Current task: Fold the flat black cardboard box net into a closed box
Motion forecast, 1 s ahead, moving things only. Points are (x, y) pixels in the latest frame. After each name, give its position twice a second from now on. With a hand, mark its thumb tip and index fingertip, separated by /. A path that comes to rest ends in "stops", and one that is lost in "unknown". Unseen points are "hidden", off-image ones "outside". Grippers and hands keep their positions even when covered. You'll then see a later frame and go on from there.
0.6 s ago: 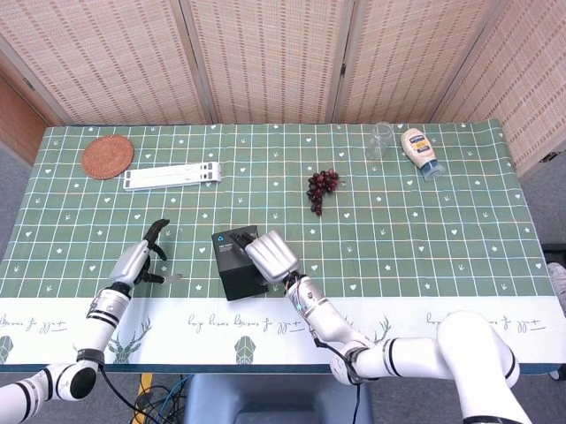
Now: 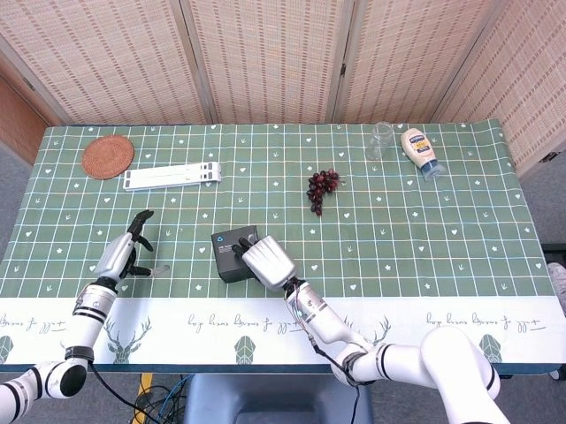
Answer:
left robot hand: (169, 267)/(153, 212) (166, 266)/(151, 210) (157, 266)/(143, 208)
right robot hand: (253, 274)/(233, 247) (254, 274)/(234, 247) (274, 263)/(257, 234)

